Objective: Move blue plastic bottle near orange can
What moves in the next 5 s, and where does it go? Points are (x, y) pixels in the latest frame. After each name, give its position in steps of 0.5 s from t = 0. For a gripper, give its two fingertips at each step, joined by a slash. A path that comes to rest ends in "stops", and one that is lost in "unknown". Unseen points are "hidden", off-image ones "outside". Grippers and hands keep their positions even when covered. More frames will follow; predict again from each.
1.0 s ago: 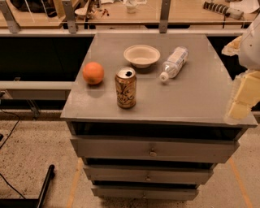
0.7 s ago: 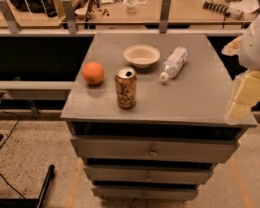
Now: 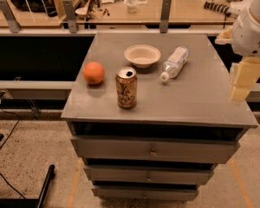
clear plastic bottle with blue label: (175, 63) (175, 63) (175, 63) (175, 63) (175, 63) (175, 63) (175, 63) (176, 65) (180, 68) (182, 70) (180, 75)
robot gripper with yellow fingers: (216, 41)/(235, 103) (205, 28)/(231, 83) (194, 15)/(227, 62) (190, 19)/(227, 63) (184, 32)/(227, 66) (173, 41)/(220, 66) (169, 49)/(212, 68) (169, 56)/(205, 69) (175, 59)/(196, 69) (178, 59)/(197, 70) (175, 64)/(194, 77)

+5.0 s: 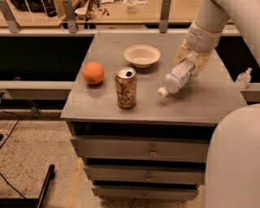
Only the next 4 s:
clear plastic bottle with blue label: (180, 75) (174, 85) (171, 90) (162, 97) (157, 98) (153, 97) (149, 96) (150, 96) (152, 95)
robot gripper with yellow fingers: (175, 64)/(194, 77) (169, 75)/(188, 88) (166, 81)/(186, 94) (158, 85)/(178, 99) (153, 86)/(173, 100) (149, 86)/(169, 99) (145, 85)/(165, 98) (141, 81)/(173, 99) (137, 76)/(181, 100)

